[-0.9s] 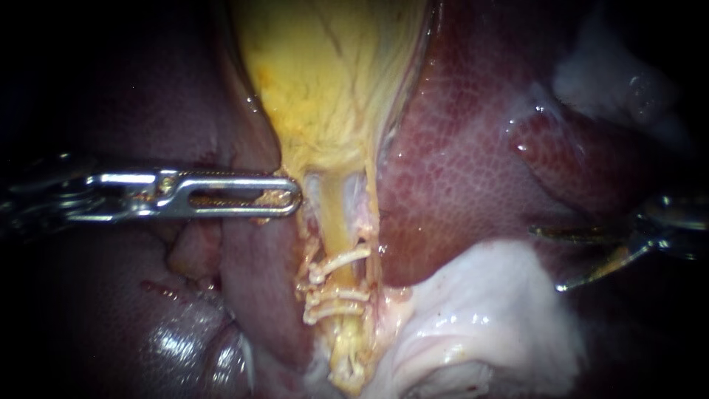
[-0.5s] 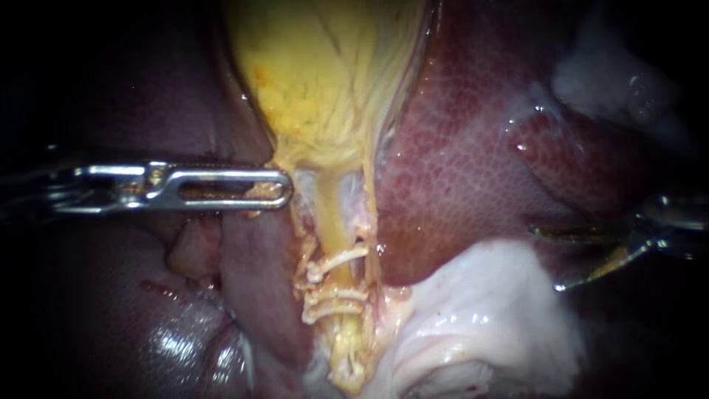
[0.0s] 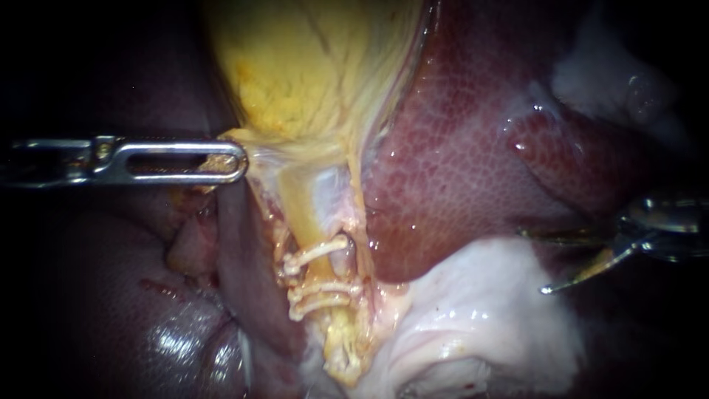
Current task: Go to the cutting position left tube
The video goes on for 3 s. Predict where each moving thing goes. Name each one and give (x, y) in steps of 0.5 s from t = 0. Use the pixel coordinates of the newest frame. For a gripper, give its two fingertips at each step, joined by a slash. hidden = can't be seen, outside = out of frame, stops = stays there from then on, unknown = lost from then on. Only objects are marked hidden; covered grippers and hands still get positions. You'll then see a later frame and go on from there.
right gripper: (518, 233)/(543, 290) (388, 246)/(405, 299) (366, 251)/(370, 298) (343, 256)/(335, 298) (326, 267)/(310, 304) (310, 280)/(294, 316) (292, 282)/(273, 317)

